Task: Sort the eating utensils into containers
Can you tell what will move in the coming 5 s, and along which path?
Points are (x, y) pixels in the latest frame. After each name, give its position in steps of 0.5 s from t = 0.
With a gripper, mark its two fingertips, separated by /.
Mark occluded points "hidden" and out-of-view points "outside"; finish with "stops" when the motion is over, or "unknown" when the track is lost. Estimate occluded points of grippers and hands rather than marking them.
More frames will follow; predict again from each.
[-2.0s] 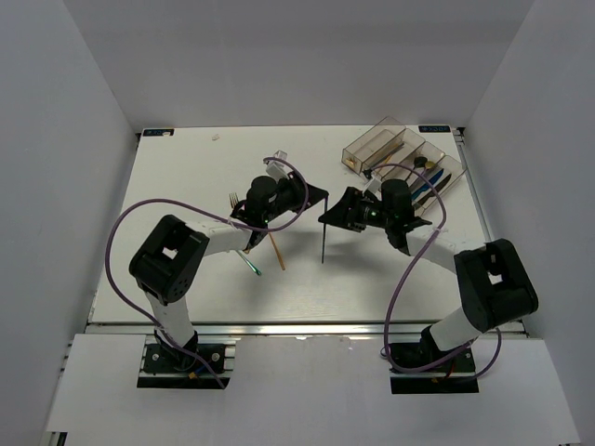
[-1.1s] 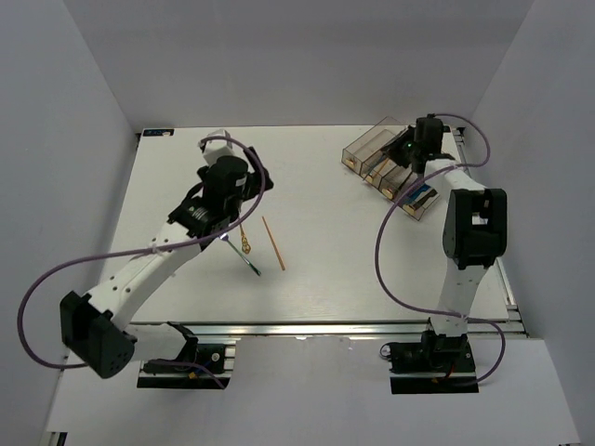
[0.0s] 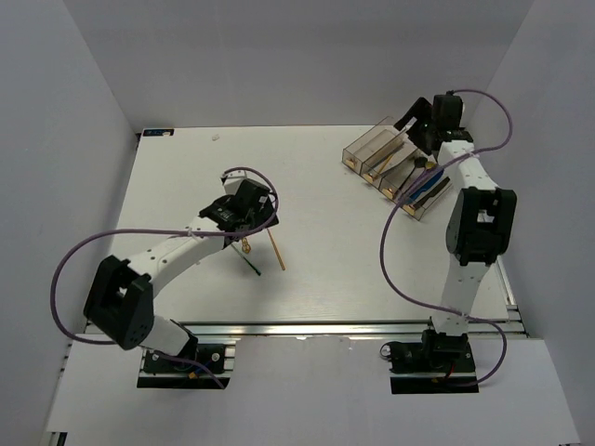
orange chopstick: (273, 243) (273, 243) (273, 243) (273, 243) (273, 245) (274, 246) (282, 239) (296, 226) (308, 213) (342, 178) (383, 161)
robot's left gripper: (241, 228)/(269, 218) (259, 234)/(275, 227) (268, 234)/(271, 233) (268, 238)/(276, 235) (267, 252)/(273, 250) (273, 251)/(273, 251) (285, 234)/(285, 234) (299, 229)/(299, 229) (293, 226)/(302, 223) (216, 197)/(249, 187) (187, 229)/(221, 222)
robot's right gripper: (395, 125)/(414, 141) (364, 196)/(388, 204) (359, 198)/(383, 203) (357, 206)/(380, 211) (358, 208)/(380, 212) (347, 215)/(365, 216) (315, 238)/(329, 239) (294, 249)/(308, 249) (292, 238)/(292, 238) (347, 179)/(348, 179) (382, 155)/(382, 155)

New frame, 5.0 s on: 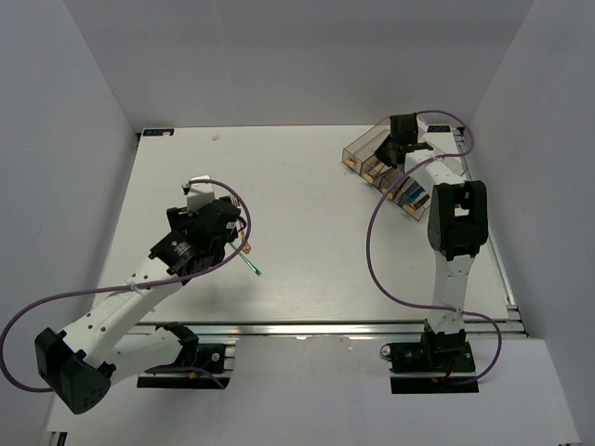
gold fork: (240, 223) (240, 223) (240, 223) (240, 223) (240, 223) (241, 223) (246, 224) (272, 227) (299, 226) (313, 213) (338, 165)
robot's left gripper: (188, 228)/(221, 221) (191, 228)/(224, 222) (190, 228)/(223, 221) (204, 234)/(233, 220) (229, 223)/(243, 217) (237, 223)/(243, 221) (245, 221)/(245, 221) (278, 223)/(278, 223) (302, 225)/(302, 225) (309, 222)/(311, 222) (248, 203)/(280, 200)
robot's right gripper: (378, 156)/(378, 157) (387, 158)/(387, 159) (380, 147)/(392, 158) (314, 152)/(340, 154) (324, 210)/(351, 210) (326, 209)/(353, 209) (321, 212)/(346, 212) (311, 216)/(328, 222) (306, 208)/(318, 217) (305, 211)/(305, 211) (350, 134)/(350, 134)

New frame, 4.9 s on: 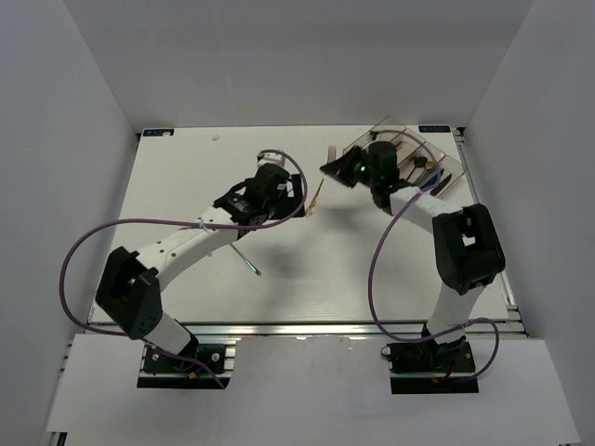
gold fork: (322, 181) (376, 126) (373, 135) (376, 148) stops
iridescent green fork: (237, 249) (237, 249) (237, 249) (237, 249) (237, 249) (237, 249) (239, 247) (259, 250) (293, 253) (301, 246) (353, 164)
robot's left gripper: (271, 207)/(301, 205) (226, 217)/(259, 216) (230, 222)/(262, 223) (229, 223)/(261, 221) (229, 243)/(257, 230) (219, 250)/(235, 237) (232, 243)/(232, 243) (256, 242)/(256, 242) (303, 242)/(303, 242) (304, 234)/(309, 235) (241, 216)/(275, 217)
robot's right gripper: (323, 168)/(323, 168) (387, 107)/(387, 107) (379, 119)/(379, 119) (377, 103)/(393, 115) (391, 89)/(416, 101) (365, 182)/(388, 187) (359, 184)/(381, 188) (313, 219)/(325, 223) (300, 213)/(315, 219) (306, 220)/(306, 220) (371, 134)/(371, 134)

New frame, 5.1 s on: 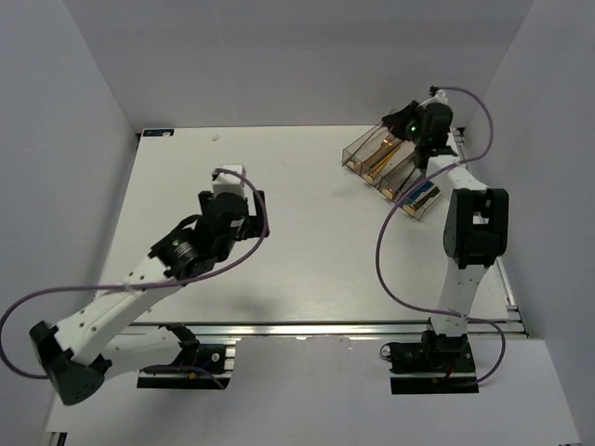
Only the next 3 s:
iridescent green fork: (369, 138) (385, 125) (378, 138) (377, 148) stops
robot's left gripper: (231, 214)/(265, 214) (226, 227)/(259, 230) (226, 226)/(259, 230) (216, 224)/(250, 224) (173, 210)/(206, 196) (150, 222)/(183, 205) unknown
robot's right gripper: (383, 118)/(383, 118) (399, 105)/(399, 105) (381, 118)/(396, 123) (405, 56)/(428, 61) (393, 119)/(426, 122) (397, 215)/(428, 214) unknown

